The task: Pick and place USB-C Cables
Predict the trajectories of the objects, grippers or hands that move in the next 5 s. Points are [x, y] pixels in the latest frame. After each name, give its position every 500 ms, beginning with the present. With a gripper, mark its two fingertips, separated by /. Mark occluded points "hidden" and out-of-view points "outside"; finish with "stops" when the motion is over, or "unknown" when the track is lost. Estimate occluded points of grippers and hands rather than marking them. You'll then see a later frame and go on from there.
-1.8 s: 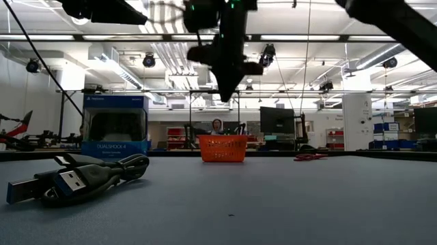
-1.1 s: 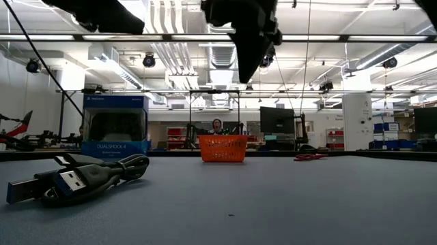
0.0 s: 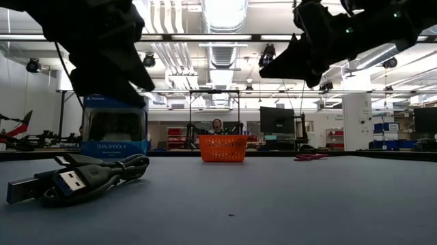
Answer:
bundled black USB cable: [79, 179] [79, 179] [79, 179] [79, 179] [77, 177] [98, 159] [155, 118] [213, 76] [239, 74] [235, 88] [218, 110]
robot's left gripper: [145, 99]/[152, 82] [102, 131]/[115, 124] [86, 117]/[106, 98] [111, 149]/[134, 137] [106, 183]/[127, 180] [113, 183]/[117, 183] [159, 128]/[161, 127] [223, 71]/[225, 70] [244, 73]/[246, 73] [239, 79]/[241, 78] [222, 102]/[223, 101]
robot's right gripper: [259, 73]/[259, 73] [264, 51]/[264, 51] [271, 52]/[271, 52] [272, 50]/[272, 50] [272, 51]/[272, 51] [272, 52]/[272, 52] [273, 55]/[273, 55] [275, 53]/[275, 53] [279, 54]/[279, 54] [286, 51]/[286, 51] [285, 51]/[285, 51]

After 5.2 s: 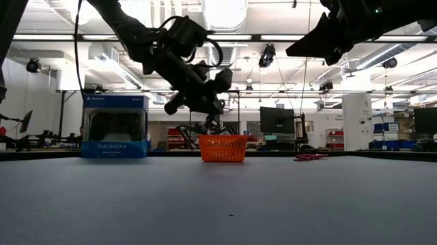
bundled black USB cable: [213, 119] [213, 120] [213, 120] [213, 120] [213, 121] [216, 126] [219, 141] [221, 150] stops
robot's left gripper: [217, 111]/[219, 110] [217, 112]/[220, 111] [216, 113]/[219, 112] [216, 113]/[219, 112] [217, 114]/[220, 112] [215, 115]/[222, 111] [212, 110]/[220, 105] [207, 98]/[214, 94] [208, 91]/[211, 90] [200, 82]/[200, 82] [175, 58]/[175, 58]
robot's right gripper: [286, 51]/[286, 51] [286, 51]/[286, 51] [286, 51]/[286, 51] [286, 52]/[286, 52] [286, 52]/[286, 52] [286, 52]/[286, 52] [287, 55]/[287, 55] [287, 54]/[287, 54] [287, 55]/[287, 55] [276, 67]/[276, 67] [227, 72]/[227, 72]

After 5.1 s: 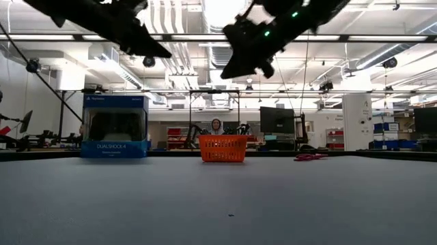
bundled black USB cable: [221, 150] [221, 150] [221, 150] [221, 150] [223, 142] [228, 128] [232, 114] [238, 130] [236, 135] [236, 145] [235, 150]
orange plastic basket: [223, 148] [223, 148] [223, 148] [223, 148] [225, 148] [230, 148] [235, 148] stops
robot's left gripper: [171, 54]/[171, 54] [160, 46]/[160, 46] [160, 45]/[160, 45] [161, 49]/[161, 49] stops
robot's right gripper: [220, 77]/[220, 77] [204, 106]/[204, 106] [200, 122]/[206, 122] [201, 129]/[209, 129] [202, 133]/[206, 133] [203, 131]/[204, 131] [218, 108]/[219, 108] [226, 124]/[227, 125] [224, 124]/[229, 125] [229, 138]/[230, 138] [228, 142]/[228, 142]

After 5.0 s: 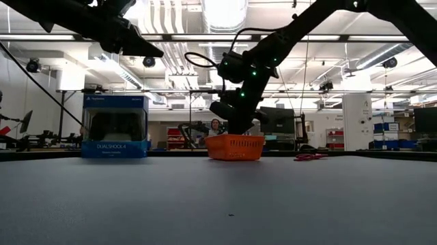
red scissors: [311, 157] [311, 157] [311, 157] [311, 157] [311, 157] [311, 157] [311, 157] [314, 157] [317, 156] [319, 138] [297, 109]
robot's right gripper: [228, 142]/[228, 142] [228, 129]/[228, 129] [231, 126]/[231, 126] [232, 129]/[239, 129] [279, 133]/[289, 131] [306, 139]/[318, 135] [304, 154]/[316, 154] [309, 164]/[316, 164] [309, 160]/[310, 160] [309, 147]/[309, 147] [298, 108]/[298, 108]

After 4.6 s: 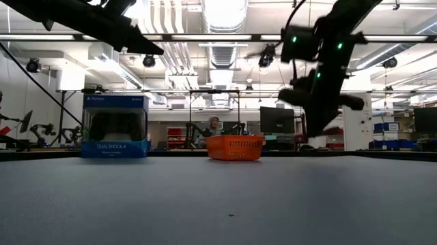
red scissors: [320, 134] [291, 102] [265, 96] [240, 97] [226, 111] [227, 125] [228, 128] [230, 132] [231, 136] stops
robot's left gripper: [162, 49]/[162, 49] [162, 49]/[162, 49] [162, 49]/[162, 49] [163, 46]/[163, 46] [164, 35]/[164, 35] stops
robot's right gripper: [308, 139]/[309, 139] [289, 103]/[290, 103] [256, 84]/[257, 84] [237, 91]/[238, 91] [221, 115]/[222, 116] [220, 126]/[220, 126] [220, 127]/[224, 128] [219, 117]/[223, 118] [224, 127]/[224, 127] [221, 127]/[221, 127] [221, 133]/[221, 133]

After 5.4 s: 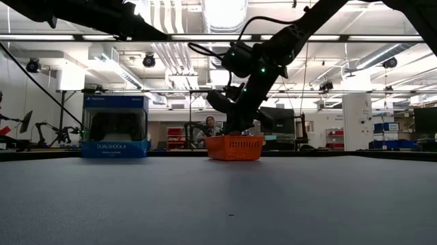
robot's left gripper: [164, 35]/[164, 35] [164, 35]/[164, 34] [164, 35]/[164, 35] [164, 35]/[164, 35] [164, 35]/[164, 35] [164, 35]/[164, 35] [164, 36]/[164, 36] [171, 49]/[171, 49] [183, 66]/[183, 66] [178, 74]/[178, 74] [175, 83]/[175, 83]
robot's right gripper: [224, 139]/[224, 139] [223, 139]/[223, 139] [222, 130]/[222, 130] [225, 139]/[225, 139] [222, 154]/[222, 154] [220, 141]/[220, 141] [234, 120]/[234, 120] [262, 121]/[262, 121] [218, 123]/[218, 123] [249, 127]/[249, 127] [265, 144]/[265, 144]

